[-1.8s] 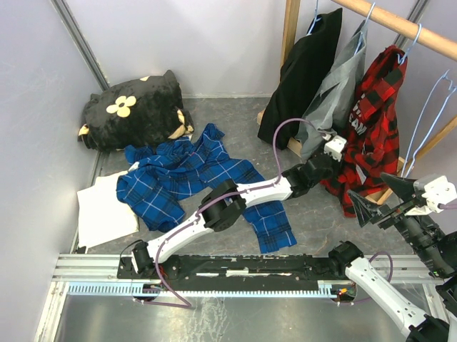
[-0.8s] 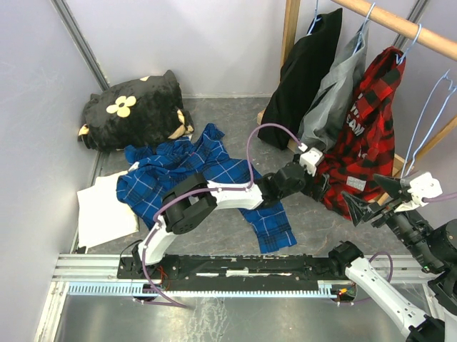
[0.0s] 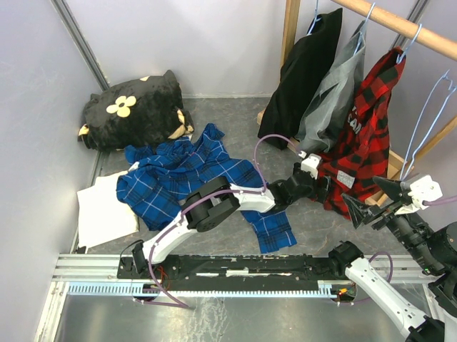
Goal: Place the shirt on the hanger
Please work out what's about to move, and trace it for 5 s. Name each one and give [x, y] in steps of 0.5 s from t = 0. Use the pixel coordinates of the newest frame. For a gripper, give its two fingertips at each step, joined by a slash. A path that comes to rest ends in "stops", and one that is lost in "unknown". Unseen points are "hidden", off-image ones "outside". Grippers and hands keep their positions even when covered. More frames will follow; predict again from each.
red plaid shirt: [363, 138] [365, 137] [367, 136] [369, 129] [375, 119] [372, 115] [372, 116] [372, 118] [369, 119] stops
grey shirt: [331, 95] [334, 93] [337, 91] [338, 89] [338, 84] stops
light blue wire hanger: [430, 121] [434, 120] [439, 120] [438, 120] [439, 120] [438, 121] [438, 122] [436, 121] [437, 123] [437, 121] [443, 121]
left gripper: [323, 202]/[330, 179] [325, 192]/[331, 175] [327, 183]/[331, 170] [334, 171]/[336, 162] [338, 151]/[338, 142] [333, 158]/[335, 149] [331, 164]/[334, 152] [326, 172]/[331, 155] [302, 195]/[307, 177] [269, 203]/[273, 184] [232, 194]/[235, 171]
right gripper: [342, 194]/[373, 177] [342, 196]/[373, 178] [342, 198]/[372, 179] [341, 197]/[373, 179] [343, 197]/[374, 179] [343, 197]/[374, 180] [342, 197]/[373, 181] [341, 197]/[373, 181] [338, 196]/[366, 184] [321, 193]/[339, 186] [300, 190]/[311, 185]

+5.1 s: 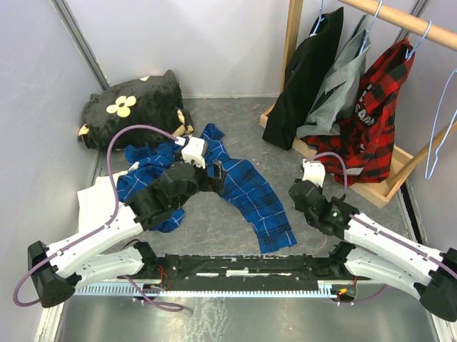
red plaid shirt: [368, 120] [368, 120] [370, 119] [379, 114] [396, 106] [387, 111] [381, 118] [379, 118] stops
light blue wire hanger: [446, 121] [441, 117] [444, 118] [444, 118] [441, 118] [437, 121] [431, 123] [434, 125] [437, 122] [438, 120] [440, 120]
left gripper: [221, 192]/[223, 168] [216, 195]/[216, 168] stops
right gripper: [293, 190]/[305, 185] [297, 197]/[309, 187] [312, 164]/[323, 157] [322, 133]/[335, 127] [341, 135]/[354, 128] [329, 148]/[342, 143] [310, 173]/[323, 165] [299, 182]/[311, 175] [312, 145]/[324, 140] [317, 124]/[330, 119] [309, 124]/[320, 114]

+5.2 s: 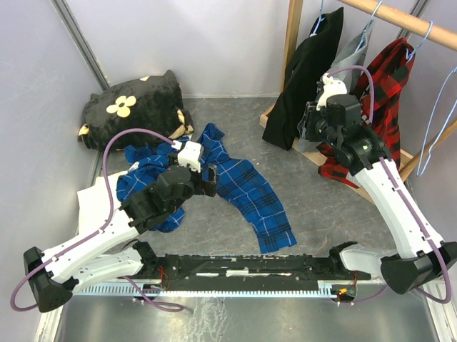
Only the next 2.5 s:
left gripper: [214, 195]/[214, 168] [212, 197]/[213, 170] [210, 199]/[211, 172] [200, 201]/[201, 170] [177, 197]/[170, 170] [176, 199]/[169, 171]
right gripper: [303, 127]/[311, 111] [303, 137]/[314, 120] [314, 157]/[322, 143] [327, 183]/[338, 165] [320, 192]/[334, 176] [314, 190]/[330, 179]

